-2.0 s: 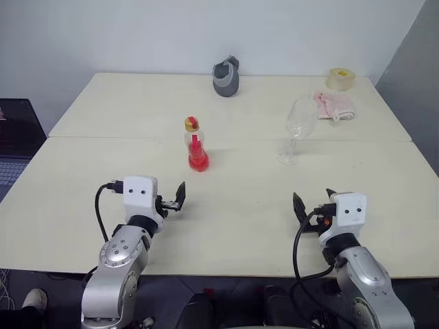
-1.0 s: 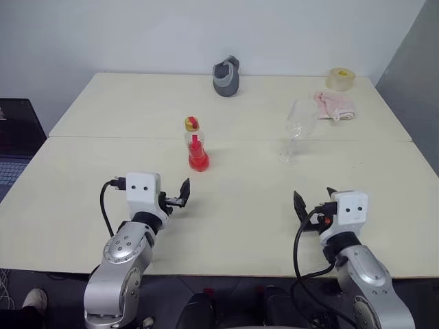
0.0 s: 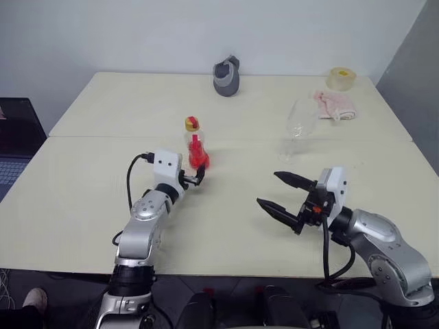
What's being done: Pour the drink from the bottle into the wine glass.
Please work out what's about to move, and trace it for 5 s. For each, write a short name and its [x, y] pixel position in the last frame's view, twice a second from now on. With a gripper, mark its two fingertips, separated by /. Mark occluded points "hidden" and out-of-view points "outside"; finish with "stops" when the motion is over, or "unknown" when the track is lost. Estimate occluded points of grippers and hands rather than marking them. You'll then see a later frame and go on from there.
plastic bottle of red drink: [196, 146] [196, 146] [196, 146] [203, 147] [220, 149] [236, 151] [237, 153] [235, 156] [236, 159] [235, 162] [232, 158]
yellow bottle cap with red tape: [192, 123] [192, 123] [193, 124] [201, 124] [219, 125] [238, 126] [237, 126] [233, 126] stops
left gripper: [174, 160]/[204, 163] [182, 150]/[210, 153] [186, 139]/[210, 141] [197, 136]/[215, 140] [217, 137]/[233, 145] [237, 138]/[251, 149] [241, 141]/[253, 152] [244, 144]/[253, 154] [249, 149]/[257, 158] [250, 153]/[256, 163] [245, 150]/[252, 159]
right gripper: [257, 199]/[274, 173] [252, 197]/[269, 171] [252, 197]/[269, 171] [249, 185]/[268, 161] [241, 156]/[263, 138] [233, 127]/[257, 115] [229, 129]/[246, 116] [224, 130]/[234, 117] [222, 133]/[225, 119] [222, 138]/[224, 123] [221, 136]/[228, 119]

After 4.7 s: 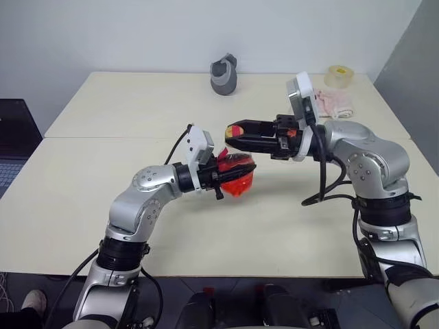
plastic bottle of red drink: [236, 164] [230, 154] [223, 145] [222, 145] [222, 148] [222, 148] [223, 148] [222, 152] [220, 166] [214, 169] [212, 153]
yellow bottle cap with red tape: [235, 134] [228, 125] [222, 117] [220, 117] [220, 120] [220, 121] [220, 121] [220, 125] [217, 138] [209, 140] [207, 124]
left gripper: [251, 156]/[257, 165] [241, 146]/[248, 156] [230, 136]/[240, 146] [230, 136]/[239, 145] [231, 139]/[240, 147] [232, 140]/[240, 147] [233, 140]/[241, 147] [234, 144]/[241, 152] [235, 158]/[241, 168] [228, 160]/[236, 170] [223, 144]/[231, 151]
right gripper: [225, 141]/[228, 125] [218, 132]/[228, 115] [211, 124]/[228, 105] [212, 117]/[225, 104] [212, 116]/[219, 108] [209, 120]/[221, 105] [209, 120]/[222, 104] [210, 122]/[216, 111] [213, 142]/[212, 125] [220, 152]/[223, 128] [216, 131]/[233, 104]

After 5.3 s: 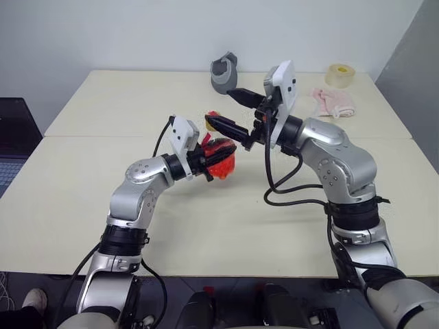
plastic bottle of red drink: [219, 148] [221, 149] [223, 153] [220, 149] [223, 149] [221, 152] [220, 155] [222, 151] [222, 154] [222, 156] [222, 161]
yellow bottle cap with red tape: [214, 120] [217, 121] [219, 125] [215, 118] [218, 118] [216, 122] [216, 125] [217, 122] [218, 124] [219, 126] [219, 131]
left gripper: [228, 140]/[237, 147] [230, 141]/[239, 149] [234, 145]/[242, 153] [232, 141]/[240, 150] [235, 142]/[243, 150] [233, 145]/[240, 153] [231, 147]/[239, 155] [233, 144]/[241, 152] [233, 147]/[241, 155] [234, 149]/[242, 157] [236, 154]/[242, 163]
right gripper: [204, 116]/[226, 91] [199, 119]/[220, 95] [210, 125]/[228, 97] [233, 128]/[250, 102] [202, 123]/[219, 95] [200, 124]/[218, 97] [215, 130]/[230, 101] [235, 146]/[249, 119] [208, 133]/[224, 107] [207, 129]/[214, 116] [209, 134]/[214, 122]

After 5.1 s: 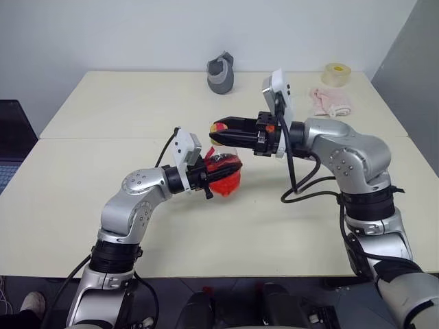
plastic bottle of red drink: [222, 162] [226, 163] [223, 161] [219, 170] [223, 162] [210, 157] [164, 144] [148, 140] [155, 140] stops
yellow bottle cap with red tape: [219, 132] [224, 127] [235, 111] [290, 168] [301, 183] stops
left gripper: [236, 156]/[242, 164] [239, 154]/[246, 163] [236, 153]/[243, 161] [230, 161]/[239, 169] [235, 154]/[242, 161] [217, 148]/[227, 154] [158, 135]/[175, 138] [136, 131]/[157, 132] [142, 131]/[169, 133] [141, 143]/[171, 144] [158, 165]/[185, 170]
right gripper: [209, 135]/[214, 123] [214, 126]/[222, 119] [225, 113]/[231, 102] [281, 165]/[291, 160] [292, 176]/[308, 174] [281, 170]/[308, 160] [247, 161]/[268, 143] [233, 157]/[251, 136] [231, 157]/[250, 135] [232, 158]/[251, 136] [250, 165]/[271, 147]

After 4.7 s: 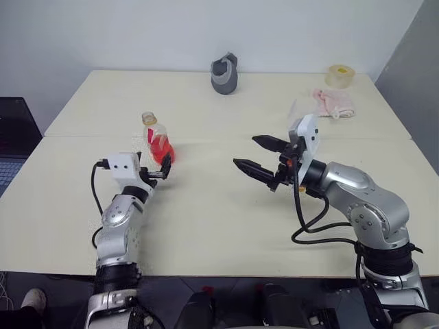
clear wine glass: [297, 128] [297, 128] [297, 128] [297, 128] [297, 128] [287, 128] [262, 136] [237, 144] [228, 147] stops
left gripper: [139, 151]/[169, 153] [171, 174]/[196, 181] [194, 176]/[216, 192] [200, 169]/[220, 190] [198, 168]/[218, 189] [191, 176]/[211, 195] [177, 180]/[200, 197] [163, 185]/[189, 199] [140, 173]/[170, 183] [129, 155]/[159, 162] [139, 144]/[166, 151]
right gripper: [233, 160]/[252, 138] [262, 169]/[285, 153] [277, 161]/[302, 154] [276, 151]/[302, 147] [280, 146]/[296, 143] [275, 146]/[283, 143] [252, 157]/[262, 150] [229, 169]/[240, 158] [233, 193]/[243, 173] [239, 202]/[249, 178] [236, 196]/[247, 173]

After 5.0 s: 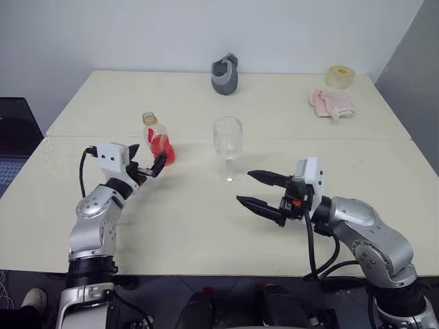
plastic bottle of red drink: [159, 140] [159, 140] [161, 140] [172, 123] [188, 101] [193, 98] [190, 99] [187, 95] [185, 93] [185, 88] [188, 86]
left gripper: [139, 144]/[166, 151] [146, 136]/[174, 143] [150, 131]/[171, 136] [164, 113]/[182, 118] [185, 91]/[200, 102] [194, 86]/[204, 106] [191, 86]/[198, 109] [192, 82]/[193, 104] [191, 82]/[191, 102] [191, 82]/[193, 94] [191, 90]/[200, 85]
right gripper: [236, 196]/[247, 173] [234, 196]/[246, 173] [234, 195]/[247, 171] [237, 179]/[251, 156] [239, 151]/[256, 131] [235, 136]/[253, 118] [224, 140]/[241, 122] [224, 132]/[242, 113] [225, 133]/[247, 111] stops

